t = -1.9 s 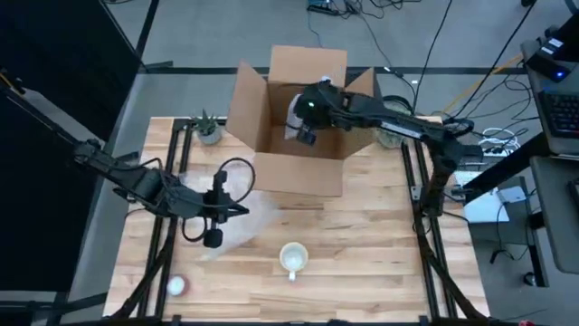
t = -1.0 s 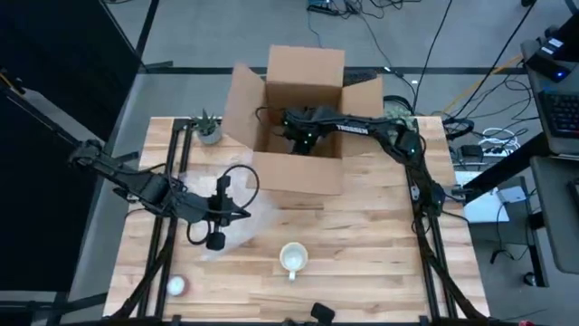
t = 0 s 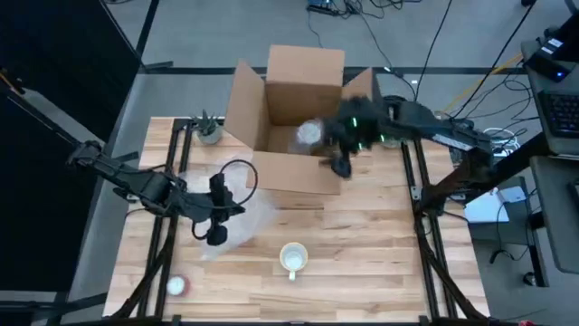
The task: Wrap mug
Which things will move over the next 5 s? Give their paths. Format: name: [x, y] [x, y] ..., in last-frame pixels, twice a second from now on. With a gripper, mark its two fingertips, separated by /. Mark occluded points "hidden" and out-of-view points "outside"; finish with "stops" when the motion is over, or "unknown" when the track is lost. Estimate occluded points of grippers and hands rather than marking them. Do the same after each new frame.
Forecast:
yellow and white mug: [293, 259] [293, 259] [293, 259] [293, 259] hidden hidden hidden hidden hidden [384, 203] [384, 203]
left gripper: [245, 210]/[245, 211] [239, 225]/[239, 225] [237, 225]/[237, 226] [238, 227]/[238, 228] [239, 227]/[239, 228] [240, 226]/[240, 227] [240, 225]/[240, 226] [239, 221]/[239, 223] [232, 201]/[231, 207] [228, 174]/[228, 182] [227, 174]/[227, 183]
right gripper: [319, 162]/[323, 139] [319, 254]/[317, 232] [298, 276]/[293, 263] [291, 265]/[288, 254] [322, 253]/[319, 245] [357, 234]/[353, 228] [372, 218]/[368, 211] [378, 209]/[375, 200] [360, 216]/[358, 200] [317, 255]/[319, 238] [299, 273]/[299, 254]

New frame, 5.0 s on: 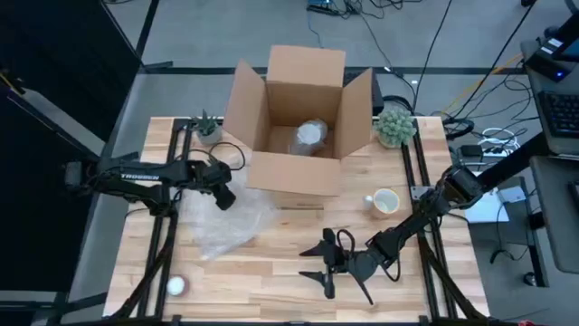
bubble wrap sheet: [226, 208] [226, 208] [227, 208] [231, 212] [231, 213] [232, 214] [233, 215] [234, 216] [236, 218] [245, 226] [250, 229]
left gripper: [227, 174]/[227, 183] [230, 177]/[230, 179] [234, 179]/[234, 181] [237, 182]/[237, 184] [237, 183]/[237, 184] [236, 183]/[236, 185] [236, 184]/[236, 186] [238, 186]/[238, 188] [241, 189]/[241, 191] [246, 205]/[248, 218] [261, 245]/[263, 255]
right gripper: [299, 273]/[299, 254] [299, 273]/[300, 255] [301, 273]/[302, 255] [301, 273]/[302, 255] [302, 272]/[303, 255] [302, 272]/[303, 255] [303, 272]/[305, 255] [307, 273]/[308, 256] [312, 276]/[312, 259] [321, 286]/[320, 271] [311, 281]/[310, 267]

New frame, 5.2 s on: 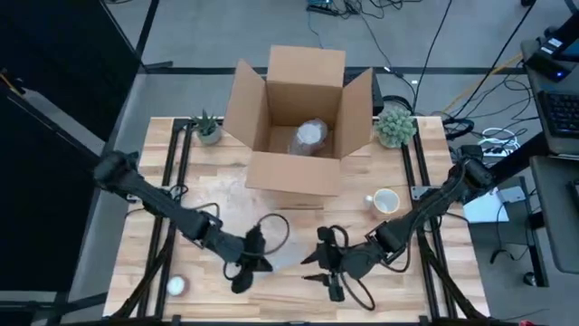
bubble wrap sheet: [252, 231] [254, 232] [255, 234] [257, 238] [263, 247] [264, 249] [268, 250] [278, 252] [286, 254] stops
left gripper: [271, 265]/[272, 271] [280, 270]/[280, 275] [288, 277]/[286, 283] [286, 283]/[280, 299] [273, 267]/[269, 283] [261, 250]/[258, 260] [253, 240]/[252, 245] [255, 246]/[254, 249] [259, 255]/[258, 257] stops
right gripper: [302, 277]/[300, 264] [298, 280]/[296, 266] [296, 282]/[294, 268] [301, 281]/[300, 268] [309, 280]/[308, 267] [304, 278]/[303, 271] [309, 278]/[308, 275] [327, 282]/[325, 276] [338, 277]/[338, 264] [346, 253]/[349, 240] [364, 225]/[366, 212]

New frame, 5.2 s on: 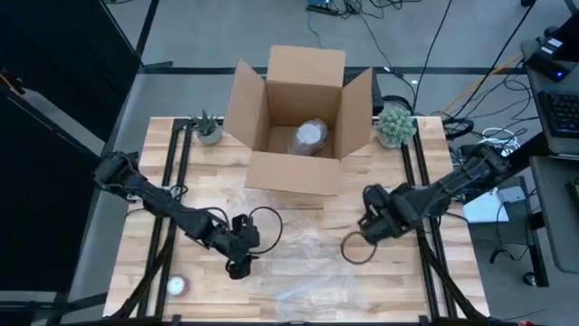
yellow and white mug: [384, 203] hidden hidden [318, 232] hidden [274, 236] [274, 236] [274, 236] [280, 239] stops
left gripper: [259, 257]/[258, 259] [252, 246]/[251, 248] [246, 234]/[245, 237] [241, 227]/[240, 229] [241, 225]/[240, 228] [241, 225]/[240, 228] [241, 225]/[240, 228] [241, 225]/[240, 228] [244, 229]/[244, 232] stops
right gripper: [371, 214]/[373, 201] [364, 217]/[365, 206] [356, 220]/[358, 212] [316, 237]/[317, 229] [282, 240]/[282, 232] [273, 241]/[273, 229] [286, 259]/[286, 245] [313, 289]/[312, 277] [346, 303]/[343, 291] [362, 311]/[359, 302] [357, 313]/[355, 309]

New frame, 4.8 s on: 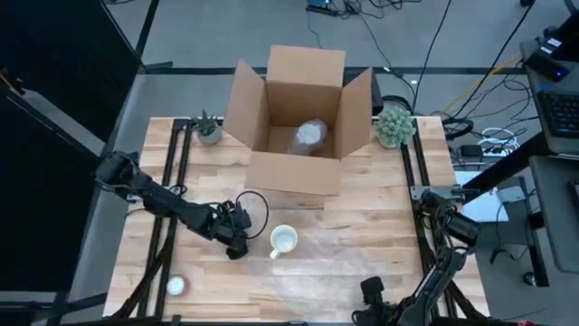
bubble wrap sheet: [299, 259] [299, 259] [289, 252] [279, 239] stops
left gripper: [247, 232]/[246, 235] [248, 234]/[247, 236] [246, 234]/[245, 236] [242, 232]/[242, 238] [237, 229]/[236, 244] [254, 213]/[252, 234] [262, 218]/[261, 235] [255, 223]/[253, 234] [247, 227]/[245, 233] [252, 229]/[250, 233] [264, 230]/[263, 233]
right gripper: [359, 316]/[357, 311] [353, 310]/[352, 307] [308, 283]/[308, 281] [270, 237]/[270, 235] [262, 222]/[262, 219] [263, 221]/[263, 218] [275, 223]/[275, 219] [278, 227]/[278, 223] [281, 231]/[281, 227] stops

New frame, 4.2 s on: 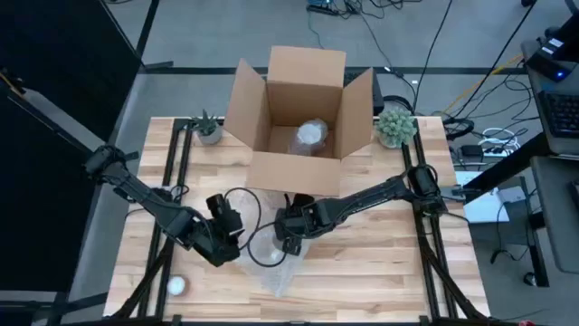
left gripper: [244, 229]/[242, 233] [257, 229]/[255, 233] [269, 230]/[268, 233] [281, 230]/[281, 234] [280, 232]/[280, 235] [275, 230]/[276, 243] [259, 228]/[259, 246] [265, 227]/[265, 244] [277, 225]/[280, 243] stops
right gripper: [282, 233]/[282, 229] [284, 232]/[284, 228] [286, 230]/[286, 226] [288, 229]/[288, 225] [285, 236]/[285, 231] [284, 239]/[284, 235] [284, 239]/[284, 235] [284, 239]/[284, 235] [289, 236]/[289, 230] [288, 240]/[287, 233] [284, 246]/[284, 240]

